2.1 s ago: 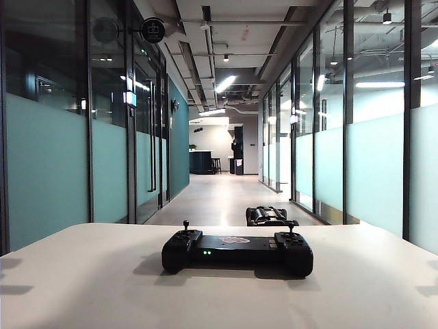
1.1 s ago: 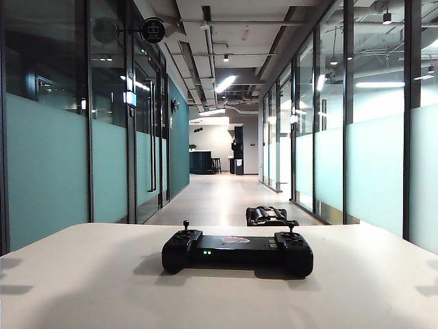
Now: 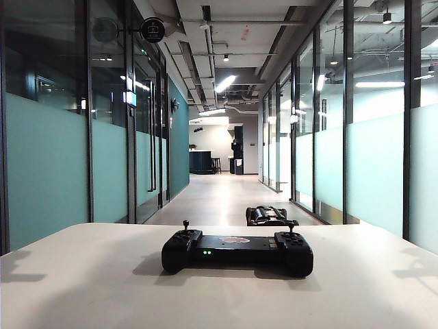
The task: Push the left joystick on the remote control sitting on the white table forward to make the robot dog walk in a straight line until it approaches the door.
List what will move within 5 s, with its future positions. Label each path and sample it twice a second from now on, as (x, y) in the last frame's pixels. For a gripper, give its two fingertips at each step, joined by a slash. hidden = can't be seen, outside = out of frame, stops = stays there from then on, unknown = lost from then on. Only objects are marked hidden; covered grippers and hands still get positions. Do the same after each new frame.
robot's left gripper: outside outside (27, 116)/(27, 116) (78, 161)/(78, 161) (107, 176)/(107, 176) (139, 186)/(139, 186) (151, 195)/(151, 195) (152, 190)/(152, 190) stops
robot's right gripper: outside outside (407, 76)/(409, 76) (381, 130)/(382, 130) (365, 178)/(366, 178) (332, 206)/(333, 206) (283, 231)/(318, 232) (280, 240)/(316, 241) (276, 250)/(311, 251) (275, 257)/(311, 258) (279, 257)/(308, 258)

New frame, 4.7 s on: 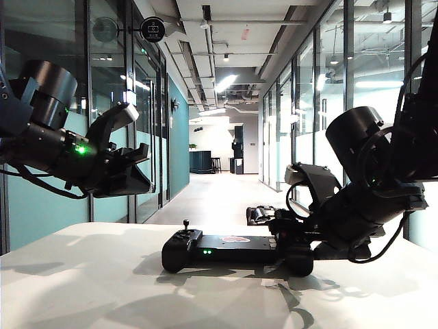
black remote control: (237, 251) (237, 251) (237, 252) (236, 251) (235, 254) (232, 256) (232, 255) (246, 251) (260, 248) (265, 247) (266, 247)
robot's left gripper: (154, 190)/(154, 190) (154, 190)/(154, 190) (154, 190)/(154, 190) (154, 190)/(154, 190) (155, 190)/(155, 190) (155, 190)/(155, 190) (155, 190)/(155, 190) (155, 190)/(155, 190) (177, 192)/(177, 192) (199, 210)/(199, 210) (217, 223)/(217, 223)
robot's right gripper: (275, 257)/(311, 258) (279, 257)/(308, 258) (274, 253)/(308, 253) (270, 243)/(303, 243) (276, 260)/(305, 259) (279, 260)/(303, 259) (280, 259)/(301, 257) (291, 252)/(313, 251) (302, 250)/(324, 250) (308, 249)/(330, 249) (308, 248)/(330, 249)

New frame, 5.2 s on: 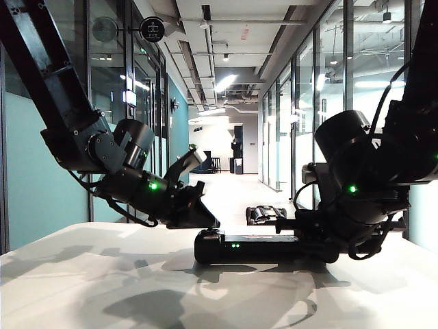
black robot dog: (268, 217) (267, 217) (265, 214) (264, 210) (262, 204) (261, 199) (259, 194) (258, 190) (257, 186) stops
robot's left gripper: (220, 226)/(220, 226) (218, 227)/(218, 227) (217, 226)/(217, 226) (217, 225)/(217, 225) (217, 225)/(217, 225) (217, 225)/(217, 225) (217, 225)/(217, 225) (217, 225)/(217, 225) (217, 225)/(217, 225) (216, 209)/(216, 209) (208, 157)/(208, 157)

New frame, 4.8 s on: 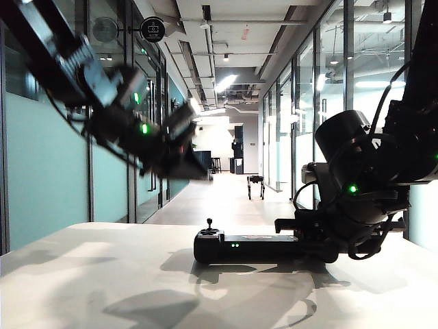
robot's left gripper: (213, 182)/(213, 182) (201, 130)/(201, 130) (181, 104)/(181, 104) (145, 102)/(145, 102) (94, 92)/(94, 92) (22, 95)/(22, 95) outside outside stops
robot's right gripper: (307, 249)/(330, 249) (296, 242)/(328, 243) (309, 205)/(324, 205) (335, 161)/(336, 161) (340, 109)/(341, 109) (355, 95)/(356, 95) (380, 93)/(381, 93) (418, 86)/(419, 86) outside outside outside

